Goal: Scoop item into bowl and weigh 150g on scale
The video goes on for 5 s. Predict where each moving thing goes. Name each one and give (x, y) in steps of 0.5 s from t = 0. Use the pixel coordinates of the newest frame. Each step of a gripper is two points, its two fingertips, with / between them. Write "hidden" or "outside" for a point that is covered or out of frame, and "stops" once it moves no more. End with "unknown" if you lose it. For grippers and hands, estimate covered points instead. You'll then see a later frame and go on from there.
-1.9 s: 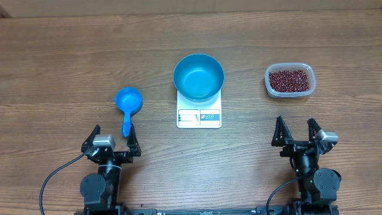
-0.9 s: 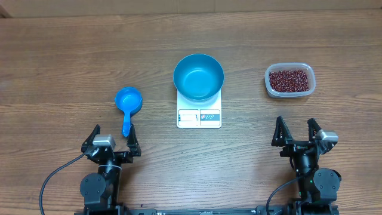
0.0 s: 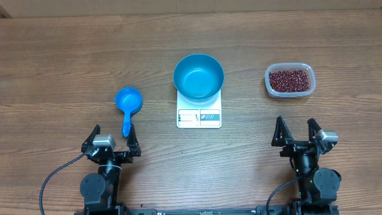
robot's left gripper: (100, 126)/(132, 125) (100, 126)/(132, 125) (100, 126)/(132, 125) (99, 128)/(132, 129) (94, 106)/(129, 111) (102, 92)/(132, 96) (106, 98)/(133, 102) (103, 95)/(131, 98) (99, 98)/(127, 99) stops

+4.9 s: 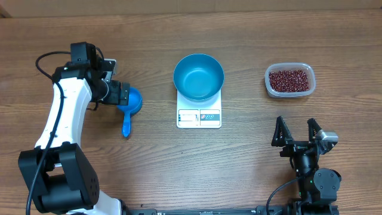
blue measuring scoop: (128, 105) (128, 105) (128, 105) (128, 105) (128, 105) (128, 105) (128, 105) (128, 105) (127, 108) (123, 101) (119, 91)
robot's left gripper: (100, 96)/(128, 97) (100, 95)/(128, 95) (105, 102)/(132, 101) (106, 100)/(132, 100) (106, 100)/(132, 100) (106, 99)/(132, 99) (106, 102)/(132, 102) (106, 103)/(131, 103) (118, 104)/(120, 104) (119, 104)/(119, 104) (116, 98)/(116, 98)

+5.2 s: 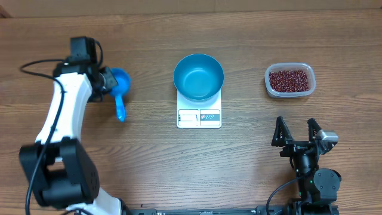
blue measuring scoop: (118, 87) (106, 80) (119, 83) (151, 85) (178, 86) (179, 86) (178, 85) (178, 84) stops
robot's left gripper: (104, 87)/(105, 87) (88, 85)/(88, 85) (111, 94)/(111, 94) (147, 92)/(147, 92) (167, 94)/(167, 94) (166, 96)/(166, 96) (166, 96)/(166, 95) (166, 96)/(166, 96) (168, 96)/(168, 96) (169, 95)/(169, 95) (173, 96)/(173, 96)
robot's right gripper: (281, 118)/(310, 120) (281, 118)/(310, 120) (281, 118)/(310, 120) (281, 118)/(310, 120) (281, 118)/(310, 120) (281, 116)/(310, 115) (280, 118)/(309, 116) (262, 97)/(283, 97) (250, 71)/(254, 81) (219, 82)/(224, 92) (212, 81)/(221, 90)

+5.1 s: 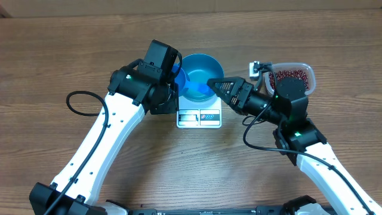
blue measuring scoop: (180, 82) (185, 83) (190, 83) (194, 84) (195, 84) (195, 84) (193, 84) (197, 81) (215, 80) (254, 79) (287, 78)
robot's left gripper: (174, 96)/(174, 96) (180, 99)/(180, 99) (187, 97)/(187, 96) (190, 98)/(190, 98) (191, 99)/(191, 98) (191, 100)/(191, 97) (192, 113)/(193, 80) (174, 101)/(176, 65) (146, 95)/(155, 61) (134, 88)/(165, 74) (148, 84)/(159, 83)
robot's right gripper: (209, 83)/(218, 90) (205, 85)/(215, 90) (206, 86)/(214, 89) (208, 87)/(213, 88) (210, 87)/(211, 88) (211, 87)/(211, 87) (211, 87)/(211, 87) (213, 86)/(213, 86) (221, 82)/(221, 82) (245, 70)/(245, 70) (294, 86)/(294, 86)

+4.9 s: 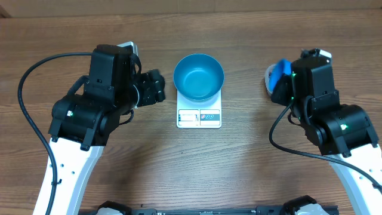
blue measuring scoop: (285, 78) (298, 78) (312, 78) stops
robot's left gripper: (140, 86)/(162, 81) (179, 97)/(179, 97) (202, 110)/(202, 110) (210, 120)/(210, 121) (208, 120)/(208, 120) (204, 115)/(204, 115) (201, 118)/(201, 119) (202, 117)/(202, 117) stops
robot's right gripper: (288, 83)/(288, 83) (309, 79)/(309, 79) (316, 80)/(316, 80) stops

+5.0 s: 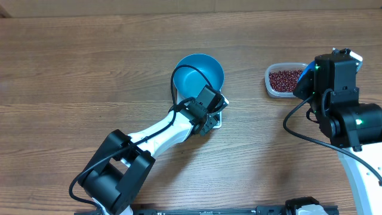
robot's left gripper: (204, 115)/(204, 115) (204, 115)/(204, 116) (204, 116)/(204, 116) (204, 116)/(204, 116) (204, 116)/(204, 116) (203, 118)/(203, 119) (206, 125)/(206, 125) (190, 102)/(213, 125) (170, 97)/(200, 111) (161, 100)/(193, 116) (163, 102)/(194, 117)

